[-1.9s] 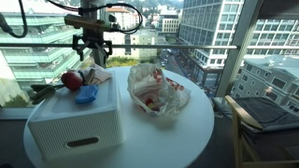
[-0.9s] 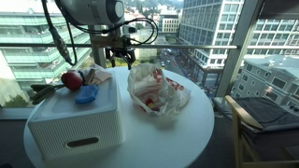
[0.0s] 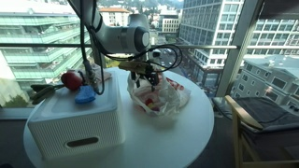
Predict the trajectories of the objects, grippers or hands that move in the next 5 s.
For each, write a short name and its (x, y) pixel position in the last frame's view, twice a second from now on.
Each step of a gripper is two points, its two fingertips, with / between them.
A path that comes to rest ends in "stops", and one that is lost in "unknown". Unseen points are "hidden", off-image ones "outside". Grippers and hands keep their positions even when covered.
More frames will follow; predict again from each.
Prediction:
red toy strawberry: (149, 102) (149, 102) (148, 97) (147, 91) (143, 83) (129, 73) (112, 79) (111, 78) (108, 73) (96, 74) (90, 80)
white ribbed storage box: (77, 116) (77, 116) (77, 116) (77, 116) (77, 116) (76, 116) (69, 118) (61, 120) stops
blue sponge: (87, 94) (87, 94) (87, 94) (87, 94) (87, 94) (87, 94) (80, 95) (72, 97) stops
red plush radish with green leaves: (59, 86) (59, 86) (59, 86) (59, 86) (59, 86) (58, 86) (52, 87) (44, 88) stops
pale pink cloth bundle: (94, 75) (94, 75) (94, 75) (94, 75) (94, 75) (94, 75) (89, 76) (84, 77) stops
gripper: (153, 91)/(139, 88) (156, 102)/(143, 98) (154, 106)/(146, 103) (153, 99)/(147, 97) (152, 85)/(145, 83) (135, 76)/(128, 74) (116, 83)/(109, 81) (121, 80)/(114, 80) (116, 75)/(109, 74) (102, 75)/(95, 73) (98, 84)/(88, 80)

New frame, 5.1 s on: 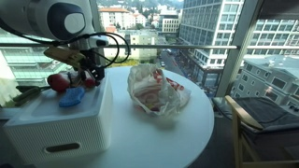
purple and green toy vegetable: (154, 109) (154, 109) (154, 109) (154, 109) (154, 109) (154, 109) (154, 108) (153, 104) (145, 92) (129, 95) (119, 100)
gripper: (98, 85)/(85, 80) (109, 85)/(94, 78) (131, 84)/(117, 77) (143, 96)/(130, 88) (152, 104)/(141, 96) (154, 108)/(146, 98) (153, 111)/(146, 102) (154, 108)/(149, 102) (145, 92)/(139, 86) (130, 75)/(124, 72) (118, 63)/(110, 61)

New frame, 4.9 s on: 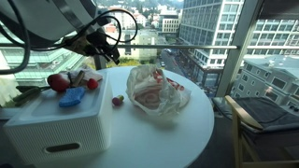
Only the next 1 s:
purple and green toy vegetable: (118, 100) (128, 102) (126, 102)
gripper: (118, 63)/(109, 60) (122, 72)/(109, 68) (127, 75)/(112, 71)

